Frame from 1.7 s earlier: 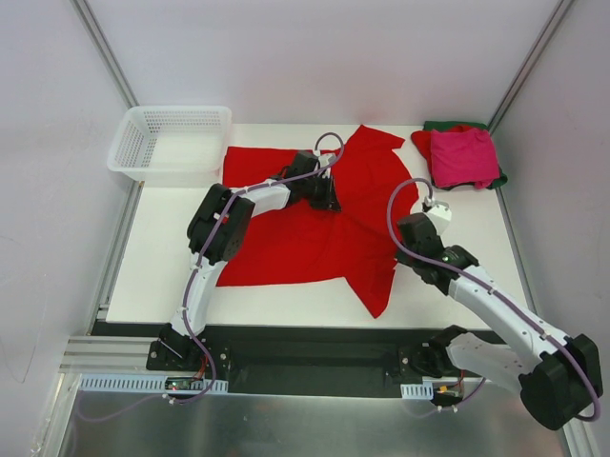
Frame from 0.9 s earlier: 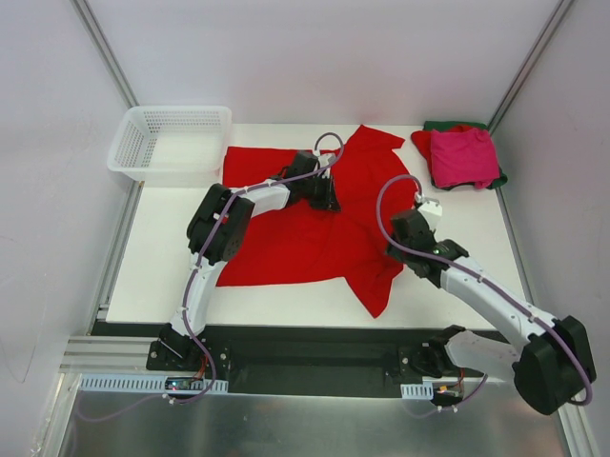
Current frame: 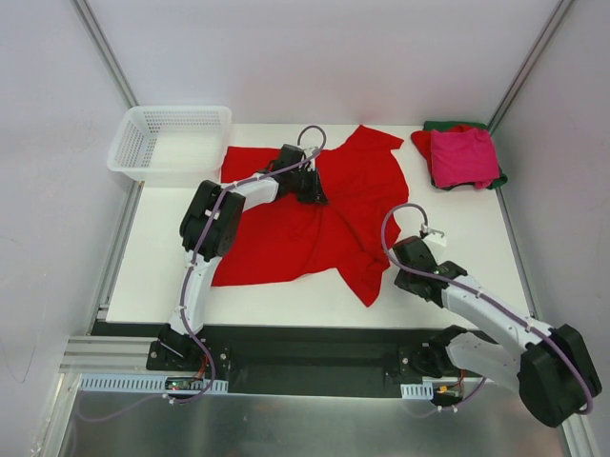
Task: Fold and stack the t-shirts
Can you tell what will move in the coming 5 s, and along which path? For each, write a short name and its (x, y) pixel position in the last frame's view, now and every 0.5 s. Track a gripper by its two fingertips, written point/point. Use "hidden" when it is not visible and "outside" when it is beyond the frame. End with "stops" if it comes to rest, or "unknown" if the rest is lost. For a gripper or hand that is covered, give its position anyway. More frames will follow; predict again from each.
robot's right gripper: (402, 279)/(406, 281) (392, 273)/(395, 274) (387, 266)/(390, 267) (382, 262)/(385, 263) (382, 259)/(385, 260) (382, 261)/(385, 262) (380, 261)/(383, 262) (379, 263)/(379, 264) (388, 262)/(388, 262) (416, 274)/(416, 274) (418, 289)/(433, 295)

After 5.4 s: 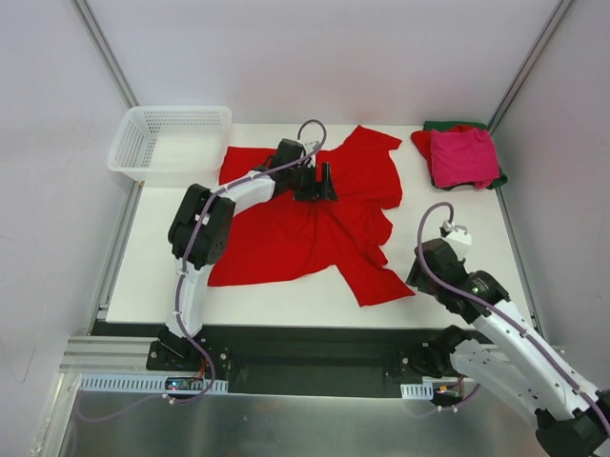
red t-shirt: (315, 215) (315, 215) (315, 215) (315, 215) (315, 215) (315, 215) (315, 215) (317, 216) (324, 218) (330, 220) (330, 220)
robot's left gripper: (320, 199)/(338, 199) (331, 188)/(333, 188) (293, 226)/(294, 226) (276, 229)/(277, 229) (270, 230)/(270, 230) (269, 227)/(270, 227) (265, 227)/(266, 227) (265, 226)/(265, 226) (262, 227)/(262, 227) (275, 198)/(276, 198) (292, 192)/(292, 192)
robot's right gripper: (414, 274)/(432, 280) (397, 238)/(397, 238) (371, 190)/(371, 190) (377, 174)/(377, 174) (381, 177)/(381, 177) (388, 185)/(388, 185) (399, 189)/(399, 189) (407, 195)/(407, 195) (426, 202)/(426, 202) (412, 165)/(412, 165) (390, 192)/(390, 192)

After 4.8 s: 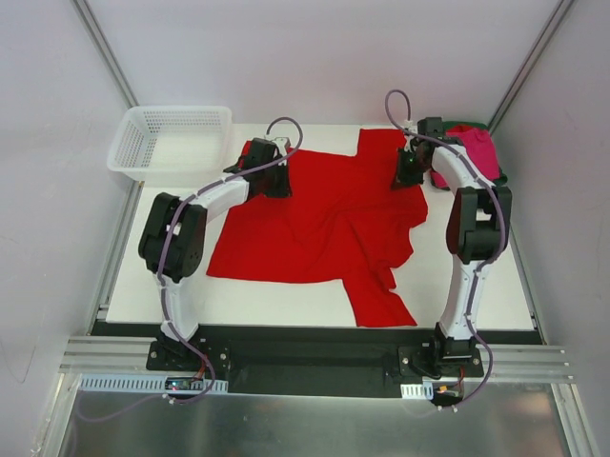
robot's left gripper: (291, 193)/(292, 193) (290, 184)/(291, 184) (282, 180)/(282, 180) (275, 171)/(275, 171) (274, 166)/(274, 165) (274, 170)/(274, 169) (273, 165)/(274, 165) (276, 164)/(276, 163) (341, 185)/(341, 185) (371, 206)/(372, 206) (365, 193)/(366, 193)
robot's right gripper: (392, 187)/(392, 187) (390, 189)/(390, 189) (390, 193)/(390, 193) (392, 188)/(392, 188) (386, 187)/(387, 187) (393, 182)/(394, 183) (398, 177)/(399, 177) (387, 151)/(392, 152) (406, 205)/(413, 207) (432, 194)/(440, 197) (434, 197)/(443, 200)

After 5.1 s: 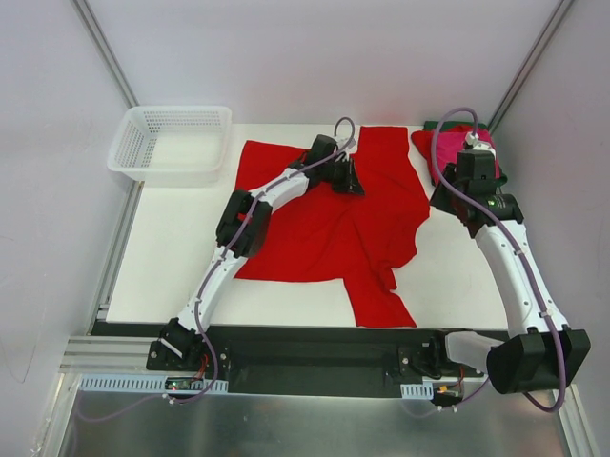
robot's left gripper: (364, 192)/(364, 192) (345, 180)/(345, 180) (338, 178)/(339, 178) (335, 167)/(351, 163) (317, 201)/(337, 203) (282, 242)/(303, 245) (264, 247)/(287, 249) (236, 259)/(261, 260) (235, 259)/(260, 259) stops
robot's right gripper: (434, 197)/(443, 200) (436, 200)/(446, 203) (436, 202)/(446, 205) (425, 219)/(435, 222) (406, 250)/(416, 254) (396, 261)/(406, 265) (401, 291)/(413, 293) (407, 312)/(420, 315) (402, 323)/(414, 327) (404, 311)/(419, 318) (398, 307)/(413, 314)

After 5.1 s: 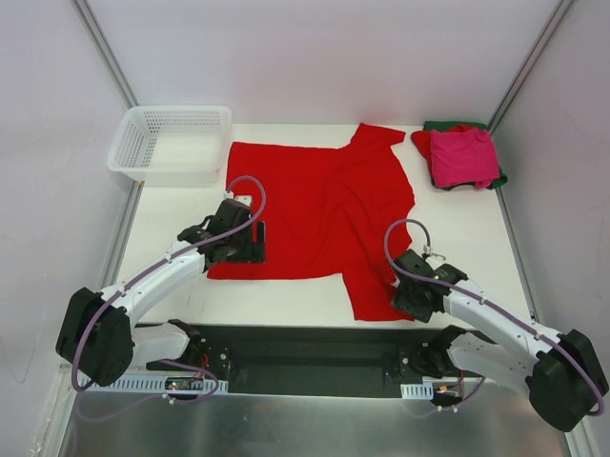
robot's left gripper: (239, 255)/(263, 256) (239, 255)/(263, 256) (239, 253)/(263, 255) (234, 253)/(260, 254) (207, 261)/(234, 256) (204, 279)/(226, 271) (206, 281)/(226, 271) (201, 279)/(218, 270) (208, 271)/(213, 269) (217, 268)/(217, 267) (221, 246)/(221, 246)
robot's right gripper: (398, 308)/(413, 315) (398, 310)/(412, 316) (397, 313)/(407, 317) (400, 315)/(400, 315) (393, 303)/(393, 303) (386, 294)/(386, 294) (383, 294)/(383, 294) (382, 293)/(382, 293) (383, 292)/(383, 292) (383, 292)/(383, 292) (398, 264)/(398, 264)

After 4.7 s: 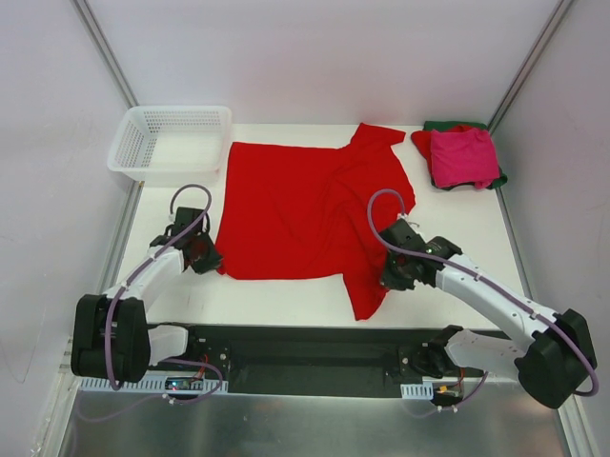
red t-shirt: (321, 214) (322, 209) (323, 201) (325, 199) (326, 197) (327, 194) (327, 192) (328, 190) stops
robot's left gripper: (219, 265)/(219, 264) (220, 245)/(220, 245) (208, 245)/(208, 245) (204, 243)/(205, 243) (203, 235)/(204, 235) (206, 232)/(207, 232) (207, 221)/(208, 221) (211, 206)/(211, 205) (225, 197)/(225, 196) (227, 195)/(227, 195) (228, 189)/(228, 189)
robot's right gripper: (385, 285)/(385, 285) (408, 262)/(408, 262) (438, 258)/(438, 258) (445, 257)/(445, 257) (444, 243)/(444, 243) (435, 204)/(435, 204) (430, 181)/(430, 181) (428, 176)/(428, 176) (437, 177)/(437, 177) (437, 177)/(437, 177) (433, 179)/(433, 179)

